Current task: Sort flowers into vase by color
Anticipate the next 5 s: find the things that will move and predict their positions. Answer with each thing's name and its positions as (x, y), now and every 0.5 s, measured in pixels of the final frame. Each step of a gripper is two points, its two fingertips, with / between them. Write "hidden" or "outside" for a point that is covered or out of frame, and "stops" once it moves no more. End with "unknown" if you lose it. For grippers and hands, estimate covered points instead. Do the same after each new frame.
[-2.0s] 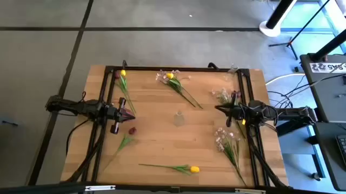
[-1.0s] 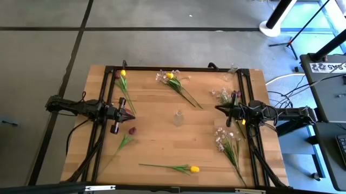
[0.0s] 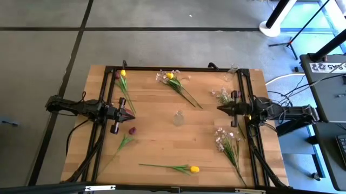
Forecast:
white blossom sprig: (229, 150) (229, 150) (229, 150) (229, 150) (229, 151) (217, 126) (202, 93) (192, 89) (184, 102) (179, 107) (175, 108)
robot's left gripper: (135, 118)/(135, 118) (135, 118)/(135, 118) (135, 118)/(135, 118) (135, 118)/(135, 118) (135, 117)/(135, 117) (127, 110)/(127, 110) (122, 107)/(122, 107) stops
robot's right gripper: (216, 108)/(216, 108) (213, 118)/(213, 118) (220, 141)/(223, 133) (226, 147)/(228, 140) (225, 143)/(225, 142) (202, 120)/(202, 119) (196, 86)/(196, 86) (189, 90)/(189, 90) (184, 99)/(185, 98) (195, 112)/(196, 102) (221, 109)/(226, 100)

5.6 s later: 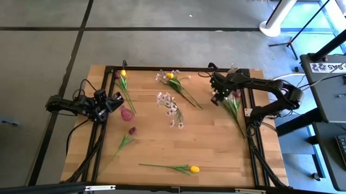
white blossom sprig: (229, 106) (227, 105) (214, 94) (194, 78) (193, 81) (190, 84) (188, 88) (183, 94) (177, 103) (172, 108) (168, 106)
robot's left gripper: (123, 101)/(123, 101) (124, 101)/(124, 101) (124, 101)/(124, 101) (124, 101)/(124, 101) (124, 101)/(124, 101) (124, 101)/(124, 101) (124, 101)/(124, 101) (124, 101)/(124, 101) (124, 101)/(124, 101) (124, 101)/(124, 101) (130, 105)/(130, 105)
robot's right gripper: (218, 98)/(221, 94) (220, 98)/(220, 98) (205, 83)/(205, 83) (196, 73)/(196, 73) (195, 76)/(195, 76) (194, 77)/(194, 77) (188, 82)/(188, 82) (183, 105)/(183, 105) (177, 111)/(177, 110) (182, 117)/(182, 116) (186, 119)/(186, 110)

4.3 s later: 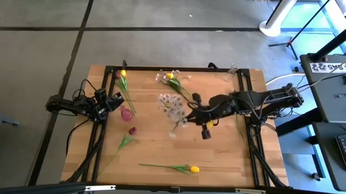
white blossom sprig: (175, 110) (168, 106) (168, 106) (169, 106) (171, 107) (173, 108) stops
white blossom sprig: (173, 84) (173, 84) (173, 84) (173, 84) (173, 84) (173, 84) (173, 84) (173, 84) (173, 84) (179, 98) (184, 101)
yellow tulip: (181, 87) (181, 87) (181, 87) (181, 87) (181, 87) (181, 87) (181, 87) (181, 87) (181, 87) (186, 94) (192, 97)
robot's left gripper: (124, 101)/(124, 101) (127, 103)/(127, 103) (131, 105)/(131, 105) (132, 105)/(132, 105) (132, 104)/(132, 104) (132, 104)/(132, 104) (134, 102)/(134, 102) (125, 86)/(125, 86) (122, 79)/(122, 79) (122, 79)/(122, 79) (126, 87)/(126, 87)
robot's right gripper: (182, 119)/(182, 119) (186, 121)/(186, 116) (189, 112)/(189, 99) (175, 107)/(176, 97) (172, 111)/(173, 103) (178, 108)/(178, 96) (193, 77)/(196, 65) (186, 85)/(186, 76) (178, 96)/(177, 91) (190, 101)/(190, 99) (202, 107)/(202, 107)

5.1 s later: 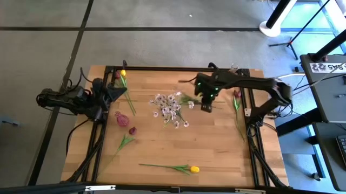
white blossom sprig: (170, 109) (170, 109) (170, 109) (170, 109) (170, 109) (171, 109) (174, 110) (178, 112) stops
white blossom sprig: (174, 109) (174, 109) (174, 109) (174, 109) (174, 109) (175, 109) (177, 109) (182, 110) stops
white blossom sprig: (185, 101) (201, 64) (200, 84) (202, 93) (195, 98) (189, 104) (182, 107) (187, 108) stops
robot's left gripper: (127, 90)/(127, 90) (127, 98)/(127, 98) (132, 99)/(132, 99) (130, 87)/(130, 87) (130, 86)/(130, 86) (130, 85)/(130, 85) (129, 85)/(129, 85) (129, 85)/(129, 85) (129, 85)/(129, 85) (130, 86)/(130, 86) (135, 89)/(135, 89)
robot's right gripper: (203, 104)/(203, 104) (211, 80)/(211, 80) (195, 91)/(195, 91) (192, 100)/(192, 100) (187, 106)/(187, 106) (184, 110)/(184, 110) (183, 113)/(182, 111) (186, 114)/(185, 108) (192, 116)/(189, 107) (207, 104)/(204, 94) (201, 94)/(200, 86)

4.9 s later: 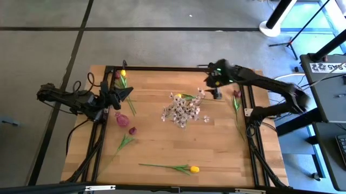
yellow tulip: (194, 98) (194, 98) (198, 86) (219, 44) (232, 36) (237, 44) (231, 55) stops
robot's left gripper: (133, 88)/(133, 88) (137, 90)/(137, 90) (136, 92)/(136, 92) (133, 95)/(133, 95) (131, 91)/(131, 91) (130, 89)/(130, 89) (124, 83)/(124, 83) (129, 83)/(129, 83) (129, 85)/(129, 85) (127, 82)/(127, 82) (126, 83)/(130, 82)
robot's right gripper: (205, 91)/(204, 82) (198, 100)/(197, 94) (195, 90)/(195, 89) (225, 42)/(225, 42) (233, 39)/(233, 39) (237, 47)/(237, 46) (231, 53)/(234, 52) (233, 55)/(239, 51) (239, 55)/(244, 50) (236, 62)/(241, 56) (229, 70)/(232, 63)

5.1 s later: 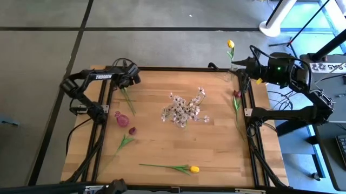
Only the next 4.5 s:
yellow tulip: (126, 88) (124, 88) (131, 79) (144, 64) (159, 54) (180, 65) (186, 62) (204, 45) (218, 47) (232, 49)
robot's left gripper: (125, 85)/(128, 84) (122, 87)/(126, 86) (124, 88)/(127, 87) (143, 68)/(143, 68) (161, 56)/(161, 56) (181, 66)/(181, 66) (182, 65)/(183, 66) (157, 60)/(160, 64) (143, 61)/(145, 65) (148, 69)/(150, 72)
robot's right gripper: (229, 71)/(232, 63) (230, 70)/(232, 63) (230, 71)/(233, 64) (226, 67)/(229, 59) (198, 70)/(199, 58) (187, 61)/(187, 51) (183, 59)/(183, 58) (209, 36)/(209, 36) (243, 37)/(243, 37) (240, 39)/(240, 39)

